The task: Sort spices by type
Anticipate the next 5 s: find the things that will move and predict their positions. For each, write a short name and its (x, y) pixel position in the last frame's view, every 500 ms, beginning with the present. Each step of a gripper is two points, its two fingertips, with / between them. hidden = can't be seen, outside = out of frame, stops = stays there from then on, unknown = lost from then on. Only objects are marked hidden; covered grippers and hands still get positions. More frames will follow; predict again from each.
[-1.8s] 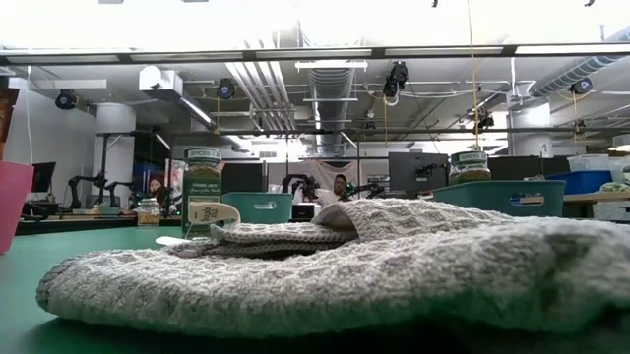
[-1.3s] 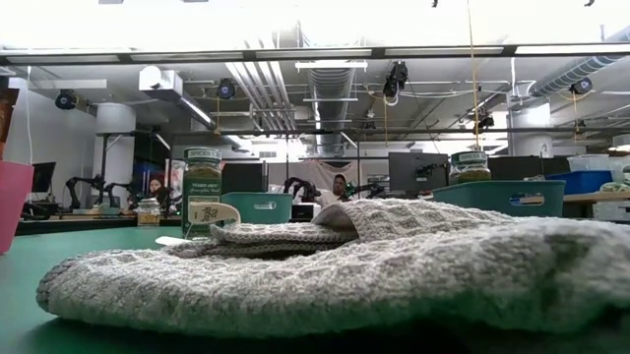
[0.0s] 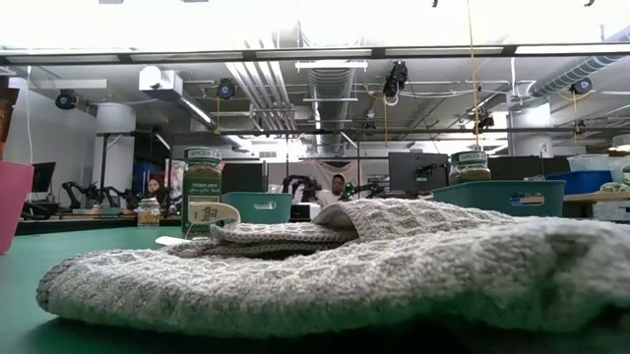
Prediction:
robot's right gripper: outside outside outside outside outside outside outside outside/(364, 4) stops

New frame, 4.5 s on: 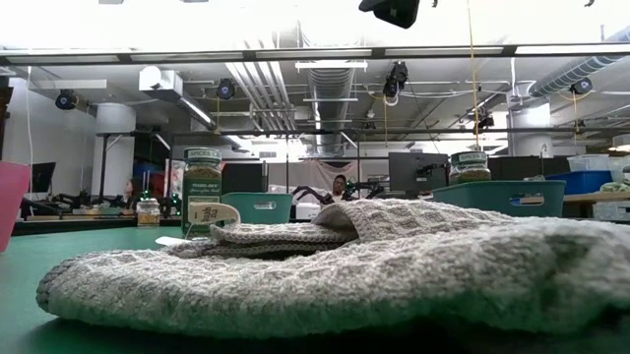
robot's right gripper: outside/(364, 5) outside/(365, 7) outside/(370, 11) outside/(372, 13) outside/(364, 8) outside/(361, 5) outside outside outside outside outside

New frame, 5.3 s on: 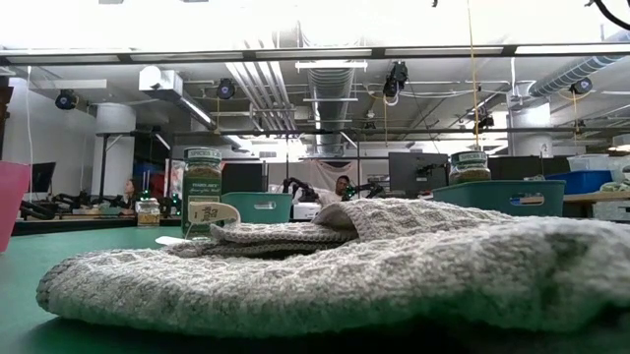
robot's right gripper: outside outside outside outside outside outside outside outside outside/(358, 34) (354, 162)/(340, 175) (377, 270)/(359, 257)

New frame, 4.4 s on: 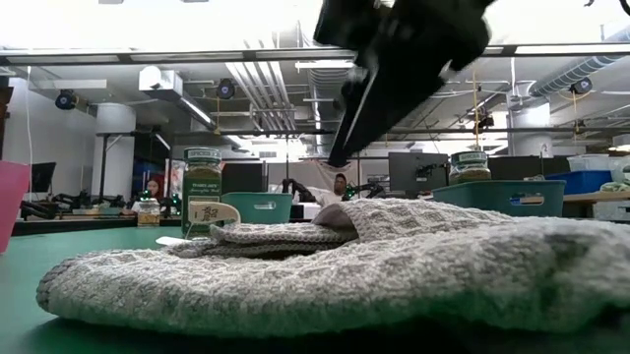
robot's right gripper: (357, 136)/(339, 152) (378, 257)/(358, 246) (372, 271)/(370, 270) (358, 31)/(357, 33) outside outside outside outside outside outside outside

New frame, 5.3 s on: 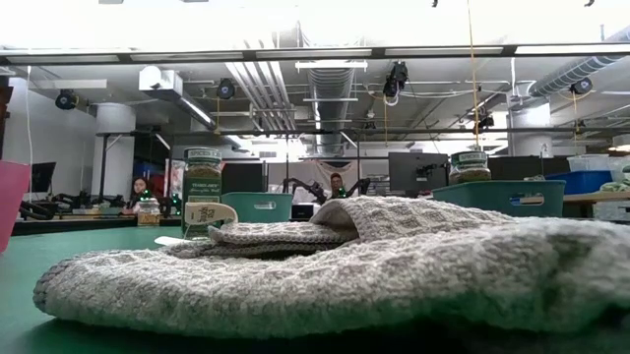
brown spice packet: hidden hidden hidden hidden hidden (360, 155) hidden hidden hidden (301, 106) hidden
robot's right gripper: outside outside outside outside outside outside (376, 113)/(372, 133) (364, 255)/(356, 246) (357, 259)/(357, 258) (332, 138)/(332, 138) outside

